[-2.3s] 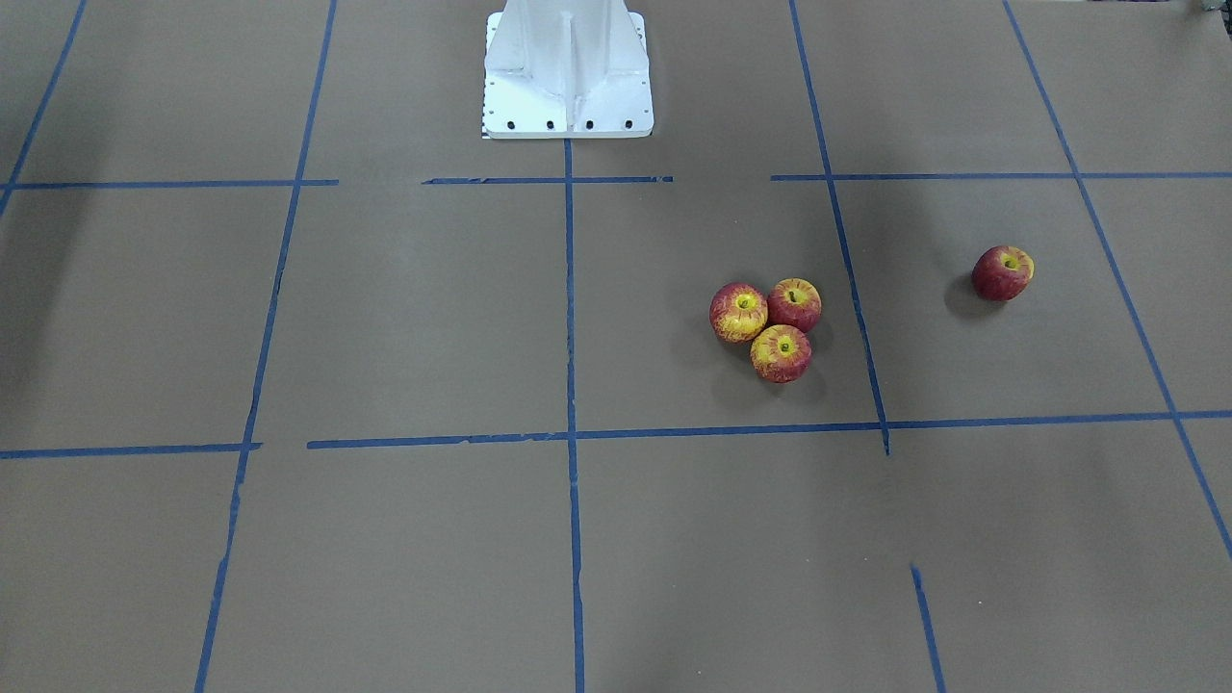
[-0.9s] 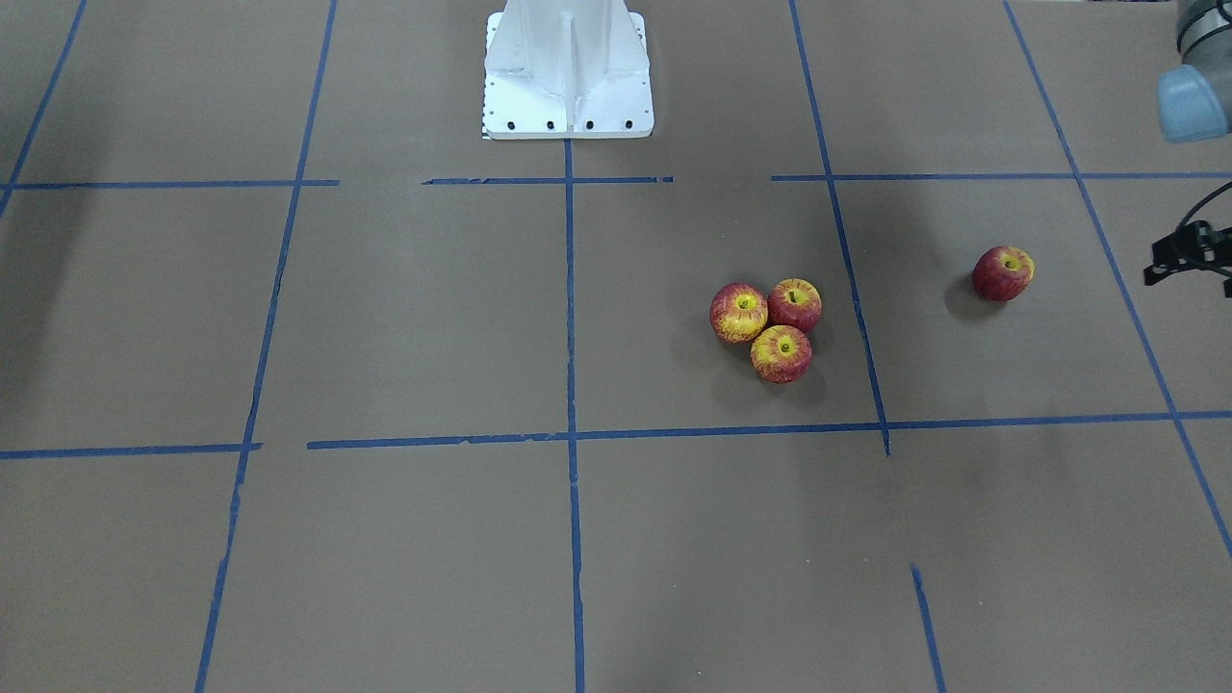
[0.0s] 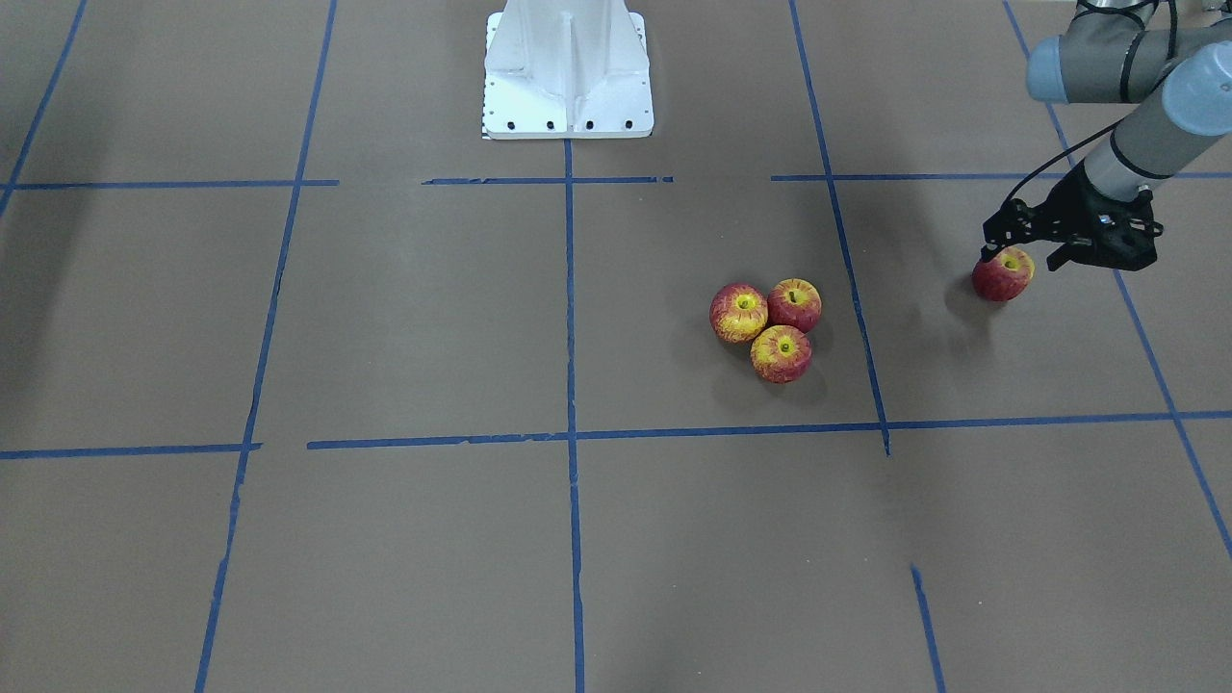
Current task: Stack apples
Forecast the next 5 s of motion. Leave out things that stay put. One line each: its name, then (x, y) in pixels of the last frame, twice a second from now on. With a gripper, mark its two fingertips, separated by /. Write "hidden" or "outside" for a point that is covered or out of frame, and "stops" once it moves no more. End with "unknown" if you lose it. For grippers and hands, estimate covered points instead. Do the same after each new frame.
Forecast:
red apple: (1003, 273) (1003, 273) (1003, 273) (1003, 273) (1003, 273) (1003, 273) (973, 284) (939, 297) (880, 298) (818, 297) (789, 296)
robot's left gripper: (1045, 267)/(985, 258) (1037, 259)/(976, 254) (1037, 261)/(976, 257) (1032, 269)/(971, 263) (1031, 276)/(970, 271) (1027, 281)/(970, 277) (1011, 284)/(965, 280) (942, 310)/(894, 307) (841, 311)/(791, 312) (808, 302)/(759, 303) (804, 303)/(756, 303)

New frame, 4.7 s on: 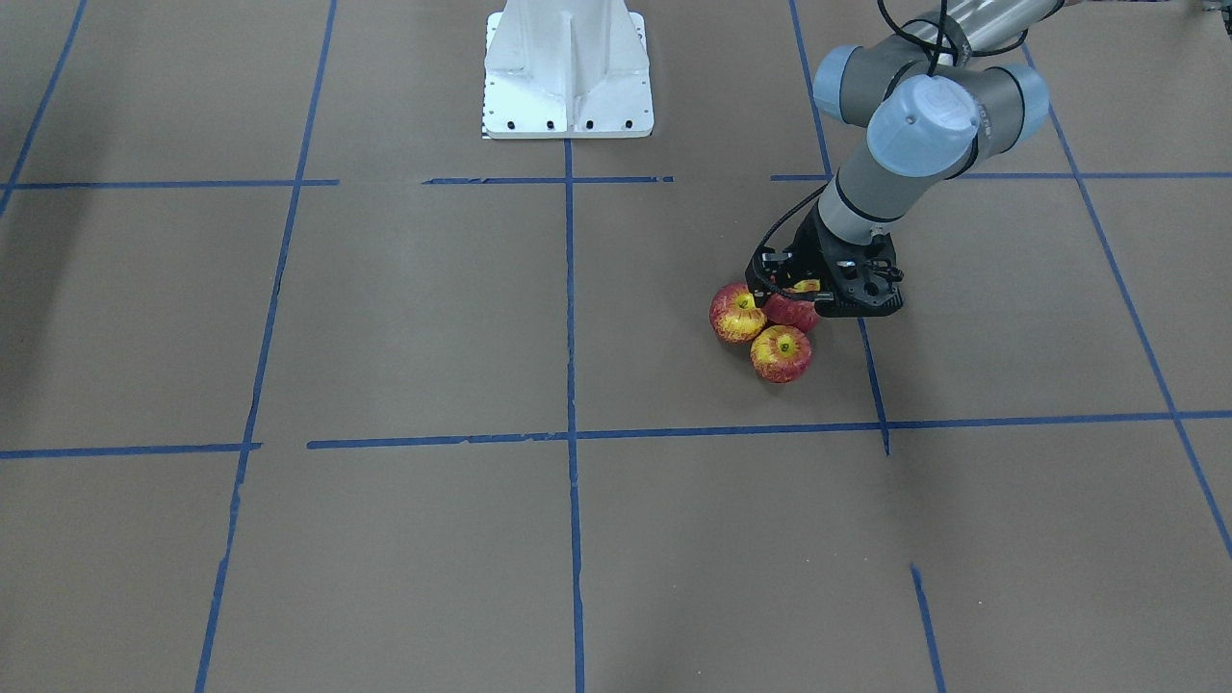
robot's left gripper: (807, 302)/(758, 302) (802, 302)/(754, 303) (801, 303)/(752, 303) (799, 304)/(750, 303) (804, 302)/(743, 301) (809, 299)/(744, 297) (882, 292)/(812, 288) (1070, 284)/(992, 272) outside/(1212, 294) outside outside

